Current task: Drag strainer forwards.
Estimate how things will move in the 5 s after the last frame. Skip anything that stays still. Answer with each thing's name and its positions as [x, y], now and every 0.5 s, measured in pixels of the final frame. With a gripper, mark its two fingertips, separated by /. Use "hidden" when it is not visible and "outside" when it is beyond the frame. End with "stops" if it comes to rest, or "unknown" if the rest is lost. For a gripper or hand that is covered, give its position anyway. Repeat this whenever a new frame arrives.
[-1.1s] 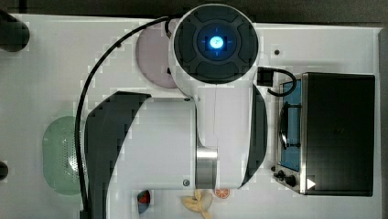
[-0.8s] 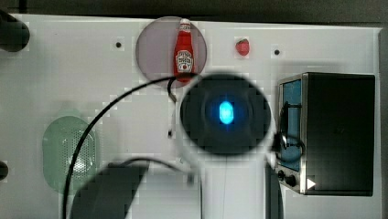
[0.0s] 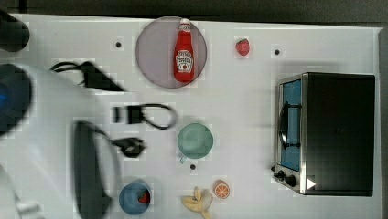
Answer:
green oval strainer: [71, 154] [71, 154] [71, 154] [71, 154] [70, 152] [68, 140] [67, 123] [67, 107] [69, 95] [71, 83] [72, 76]
gripper: [130, 143]/[100, 117] [80, 158]/[59, 134] [67, 158]/[55, 130] [81, 155]/[76, 130] [84, 156]/[82, 131] [71, 149]/[69, 124] [73, 129]/[72, 105] [74, 107]/[74, 83] [71, 91]/[72, 65] [71, 76]/[72, 50] [68, 64]/[69, 37]

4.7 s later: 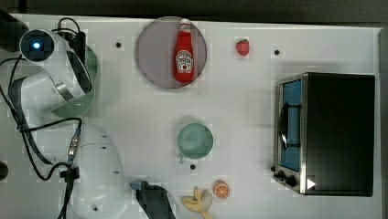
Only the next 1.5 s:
gripper: [69, 70]/[70, 44] [64, 56]/[64, 28] [80, 62]/[70, 31] [134, 76]/[115, 44]

